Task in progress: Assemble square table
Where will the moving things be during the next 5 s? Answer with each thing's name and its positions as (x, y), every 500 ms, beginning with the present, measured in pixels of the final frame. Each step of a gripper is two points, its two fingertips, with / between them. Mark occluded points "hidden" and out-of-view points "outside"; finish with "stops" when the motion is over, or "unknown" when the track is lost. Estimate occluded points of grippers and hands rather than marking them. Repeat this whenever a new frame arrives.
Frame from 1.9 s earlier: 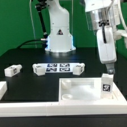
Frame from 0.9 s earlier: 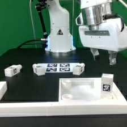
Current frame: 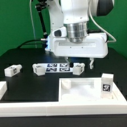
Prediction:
white table leg: (79, 69) (79, 69) (79, 69) (79, 69) (79, 69) (79, 69) (79, 69) (76, 64) (70, 51) (67, 47) (68, 45)
gripper: (73, 67)/(89, 68) (68, 67)/(83, 69) (67, 64)/(81, 66) (66, 67)/(80, 68) (71, 68)/(85, 70) (73, 69)/(86, 71) (76, 69)/(82, 70) (75, 68)/(81, 69) (67, 51)/(73, 51) (64, 50)/(72, 50) (63, 42)/(72, 42)

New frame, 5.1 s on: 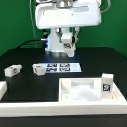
white table leg: (68, 44) (73, 54) (78, 63) (69, 67) (65, 74) (66, 79) (67, 82) (68, 85) stops
gripper: (64, 43)/(73, 42) (74, 56)/(83, 55) (75, 59)/(85, 58) (63, 64)/(74, 64) (61, 70)/(71, 71) (61, 77)/(71, 78) (64, 81)/(74, 82) (64, 82)/(74, 83) (57, 82)/(80, 84) (56, 81)/(79, 82) (52, 77)/(75, 78)

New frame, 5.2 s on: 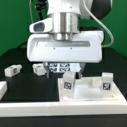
white table leg: (69, 85) (68, 85) (67, 85) (66, 85) (67, 86) (67, 86) (67, 86) (67, 86) (67, 86) (66, 86) (66, 85)
gripper: (52, 78)/(76, 79) (53, 80)/(76, 81) (58, 80)/(71, 82) (61, 81)/(69, 83) (64, 81)/(66, 84) (64, 79)/(69, 85) (59, 78)/(76, 84) (57, 81)/(80, 83) (62, 82)/(72, 83) (61, 81)/(66, 84) (64, 81)/(65, 84)

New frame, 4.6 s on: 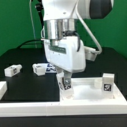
gripper: (62, 81)/(66, 84) (63, 81)/(65, 84) (60, 80)/(77, 84) (58, 82)/(80, 83) (62, 82)/(74, 83) (64, 82)/(70, 84) (69, 82)/(69, 85) (63, 81)/(75, 85) (58, 83)/(79, 85) (59, 83)/(77, 84) (65, 83)/(70, 85)

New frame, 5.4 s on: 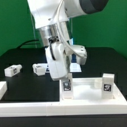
white table leg: (67, 86) (68, 87) (68, 87) (68, 87) (68, 87) (67, 87) (67, 87) (67, 87) (66, 87) (64, 87) (68, 87)
white square tabletop: (88, 90) (88, 90) (88, 90) (88, 90) (88, 90) (87, 90) (87, 90) (87, 90) (87, 90) (85, 90) (87, 90)
gripper: (68, 83)/(67, 86) (64, 82)/(69, 88) (59, 83)/(73, 87) (59, 83)/(80, 83) (65, 83)/(73, 84) (67, 83)/(67, 86) (65, 83)/(68, 87) (57, 84)/(73, 86) (52, 87)/(75, 86) (59, 86)/(68, 87) (67, 85)/(69, 89)

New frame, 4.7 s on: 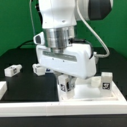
white table leg: (66, 87) (69, 87) (68, 87) (68, 87) (68, 87) (68, 87) (68, 87) (68, 87) (68, 87) stops
gripper: (62, 86)/(69, 88) (70, 86)/(69, 90) (71, 85)/(67, 91) (66, 84)/(75, 90) (57, 85)/(79, 86) (64, 85)/(72, 87) (65, 85)/(69, 88) (70, 85)/(67, 89) (70, 84)/(65, 89) (71, 82)/(63, 91) (75, 74)/(68, 82)

